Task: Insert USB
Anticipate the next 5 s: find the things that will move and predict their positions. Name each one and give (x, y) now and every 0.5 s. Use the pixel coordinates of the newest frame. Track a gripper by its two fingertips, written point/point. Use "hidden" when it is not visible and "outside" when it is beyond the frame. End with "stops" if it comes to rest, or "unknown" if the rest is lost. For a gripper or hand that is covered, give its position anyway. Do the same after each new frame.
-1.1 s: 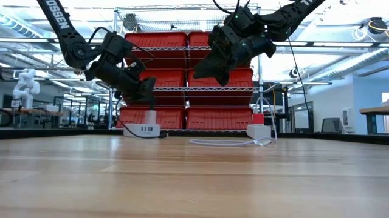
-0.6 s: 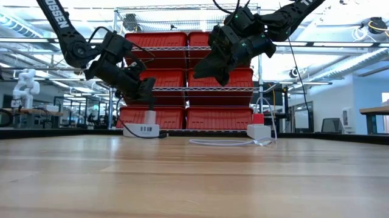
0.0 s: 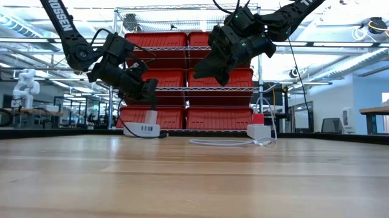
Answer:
white power strip with USB ports: (142, 130) (143, 130) (136, 129) (132, 129) stops
white USB charger: (151, 117) (151, 117) (143, 116) (138, 115) stops
black USB cable: (138, 113) (139, 114) (132, 112) (127, 111) (124, 110) (123, 110) stops
robot's left gripper: (156, 109)/(157, 109) (155, 112)/(159, 112) (149, 99)/(154, 98) (140, 100)/(145, 99) (131, 94)/(135, 93) (113, 99)/(117, 98) (99, 124)/(101, 127) (107, 136)/(107, 137) (137, 104)/(137, 104) (143, 43)/(143, 43) (128, 37)/(128, 37)
robot's right gripper: (194, 69)/(193, 76) (193, 69)/(193, 75) (193, 68)/(193, 75) (193, 67)/(193, 74) (196, 61)/(195, 68) (196, 74)/(197, 79) (194, 79)/(195, 81) (194, 79)/(195, 80) (196, 74)/(196, 75) (212, 63)/(212, 63) (256, 44)/(256, 44)

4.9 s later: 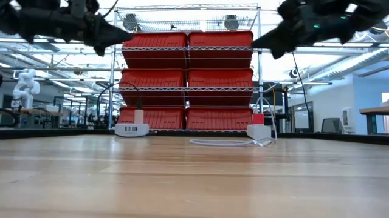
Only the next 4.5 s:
robot's left gripper: (133, 36)/(133, 36) (114, 55)/(114, 55) (108, 63)/(108, 63) (108, 60)/(108, 60) (108, 75)/(108, 74) stops
robot's right gripper: (247, 46)/(247, 46) (280, 40)/(280, 40) (302, 40)/(302, 40) (297, 61)/(297, 61) (294, 66)/(294, 66) (292, 84)/(292, 84) (292, 77)/(292, 77) stops

